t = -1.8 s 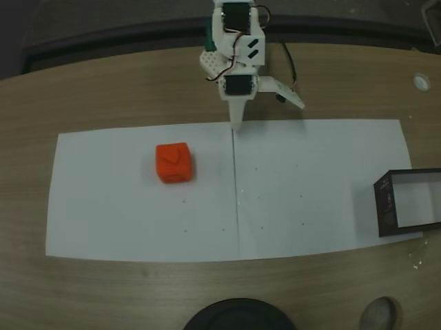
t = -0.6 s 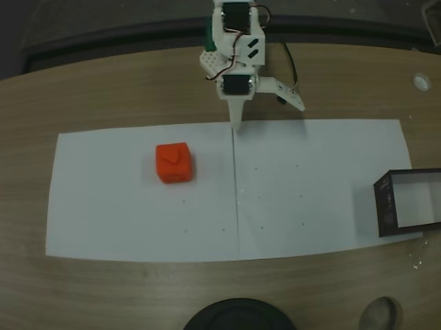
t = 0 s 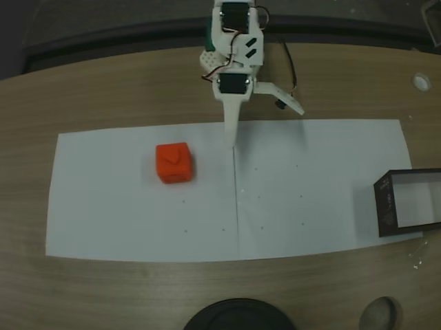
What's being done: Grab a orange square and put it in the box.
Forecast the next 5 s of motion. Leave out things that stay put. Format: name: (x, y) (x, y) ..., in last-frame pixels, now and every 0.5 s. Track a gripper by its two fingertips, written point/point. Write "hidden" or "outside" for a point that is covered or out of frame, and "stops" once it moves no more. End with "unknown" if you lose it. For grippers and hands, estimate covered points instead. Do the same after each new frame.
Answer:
orange cube: (174, 163) (174, 163) (174, 163) (174, 163) (174, 163) (179, 161) (247, 173) (394, 151) (436, 162) (439, 164) (436, 169)
gripper: (231, 146)/(234, 141) (197, 103)/(211, 115) (174, 139)/(202, 116) (177, 159)/(204, 124) (173, 166)/(200, 131) (170, 173)/(188, 148) (218, 198)/(223, 174) outside/(421, 138) outside/(440, 160) outside/(438, 167) outside/(436, 169)

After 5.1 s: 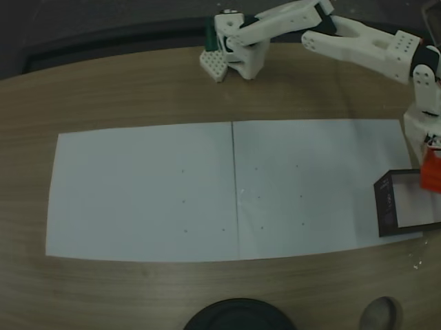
orange cube: (435, 171) (431, 188) (423, 196) (416, 205) stops
gripper: outside/(436, 169) outside/(427, 181) (432, 200)/(415, 187) (349, 86)/(349, 86) outside outside (254, 28)/(254, 28) (252, 134)/(252, 134) (250, 147)/(250, 147) (247, 150)/(247, 150) (244, 141)/(244, 141)

